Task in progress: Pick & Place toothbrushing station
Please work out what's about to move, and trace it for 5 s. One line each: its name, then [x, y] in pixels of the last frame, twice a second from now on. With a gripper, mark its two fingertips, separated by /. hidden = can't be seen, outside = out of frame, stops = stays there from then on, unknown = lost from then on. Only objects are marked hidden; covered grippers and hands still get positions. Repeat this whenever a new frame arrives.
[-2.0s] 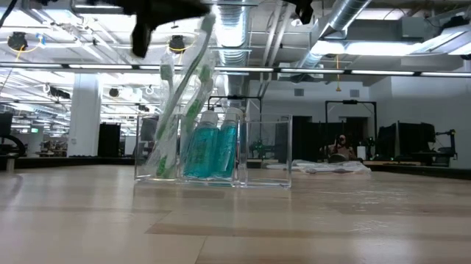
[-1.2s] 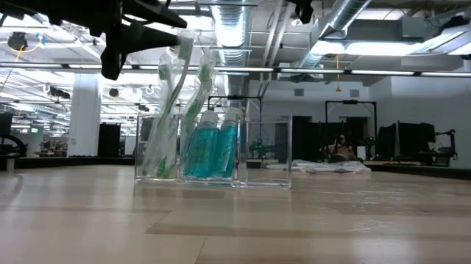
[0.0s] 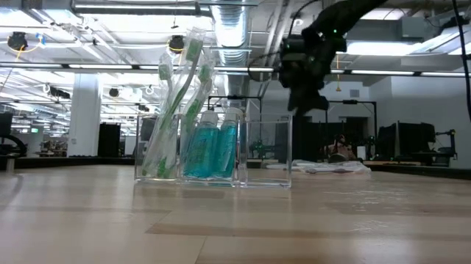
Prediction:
wrapped purple toothbrush: [325, 168] [325, 168] [325, 168] [325, 168] [325, 168] [325, 168] [302, 161] [271, 137] [228, 87] [237, 50] hidden
robot's right gripper: [290, 111]/[295, 119] [323, 108]/[335, 114] [332, 111]/[345, 116] [355, 133]/[372, 135] [333, 152]/[351, 157] [317, 166]/[329, 171] [315, 167]/[315, 167] [260, 133]/[260, 133] [223, 75]/[223, 75] [233, 51]/[233, 51] outside

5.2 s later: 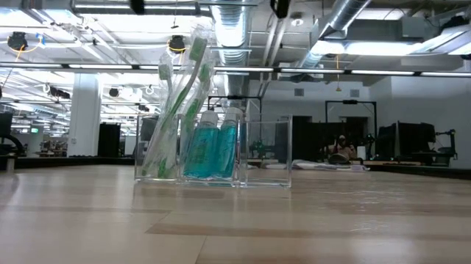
wrapped purple toothbrush: hidden hidden hidden hidden hidden hidden hidden hidden hidden [268, 1] [261, 27]
robot's right gripper: outside outside outside outside outside outside outside outside outside outside [259, 16]/[259, 16]

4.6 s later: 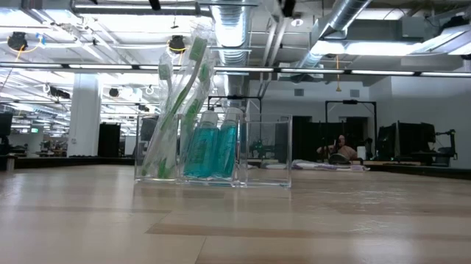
wrapped purple toothbrush: [268, 1] [260, 34] [249, 77] [253, 89] [263, 101] [270, 108] [265, 115] [257, 125] stops
robot's left gripper: outside outside outside outside outside outside outside outside [198, 30]/[197, 21] [201, 34]/[200, 25] [193, 71]/[194, 64]
robot's right gripper: outside [257, 24]/[257, 24] [244, 57]/[244, 57] [244, 57]/[244, 57] [263, 78]/[263, 78] [263, 79]/[263, 79] [259, 70]/[265, 80] [253, 12]/[259, 37] [262, 22]/[268, 37] [296, 80]/[307, 84] [281, 74]/[293, 81]

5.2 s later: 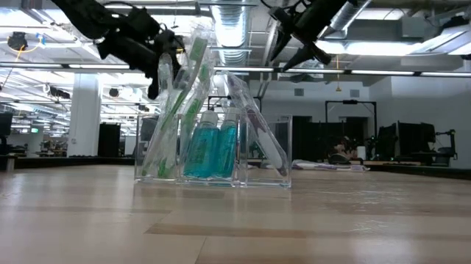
wrapped purple toothbrush: hidden hidden hidden hidden hidden [220, 117] [228, 81] [238, 50] [253, 44] [253, 43] [259, 39]
robot's left gripper: [192, 88]/[194, 82] [198, 131]/[202, 125] [209, 142]/[213, 139] [210, 162]/[214, 159] [209, 164]/[210, 163] [218, 103]/[218, 103] [209, 38]/[209, 38] [229, 14]/[229, 14] [246, 3]/[246, 3] stops
robot's right gripper: [271, 62]/[282, 71] [266, 54]/[275, 65] [264, 50]/[272, 62] [263, 42]/[270, 54] [264, 36]/[270, 46] [262, 31]/[267, 40] [256, 22]/[259, 33] [247, 19]/[250, 29] [245, 17]/[248, 27] [245, 18]/[248, 26] [246, 19]/[246, 20]

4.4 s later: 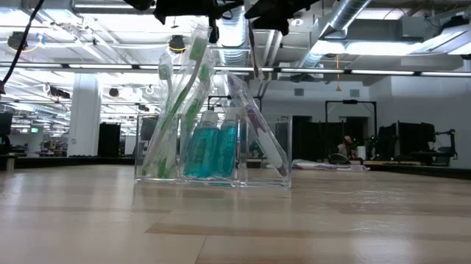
wrapped purple toothbrush: [252, 43] [258, 40] [263, 37] [268, 33] [274, 28] [284, 26] [302, 28] [289, 43] [273, 62] [267, 80] [259, 99]
robot's left gripper: [246, 0]/[246, 0] [246, 0]/[246, 0] [235, 15]/[234, 5] [213, 27]/[213, 19] [212, 24]/[212, 19] outside outside outside stops
robot's right gripper: [245, 18]/[248, 27] [246, 19]/[246, 20] [249, 25]/[249, 25] outside outside outside outside outside [277, 30]/[277, 30] [270, 62]/[270, 62] [256, 77]/[256, 77]

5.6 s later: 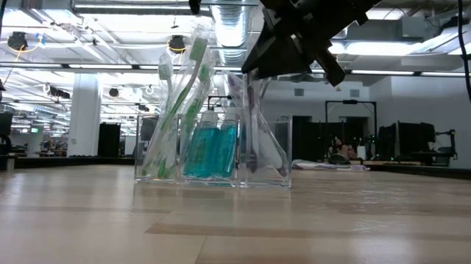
robot's left gripper: outside outside outside [228, 51]/[229, 45] [253, 79]/[254, 73] [258, 104]/[259, 100] [263, 98]/[265, 94] [243, 59]/[245, 55] [229, 53]/[231, 49] [226, 70]/[228, 66] [227, 69]/[229, 65]
robot's right gripper: [246, 72]/[251, 77] [239, 72]/[259, 90] [268, 65]/[290, 84] [301, 25]/[317, 38] outside [302, 2]/[312, 13] [324, 61]/[336, 65] [316, 118]/[326, 119] [331, 125]/[342, 127] [331, 132]/[345, 133] [348, 150]/[363, 147]

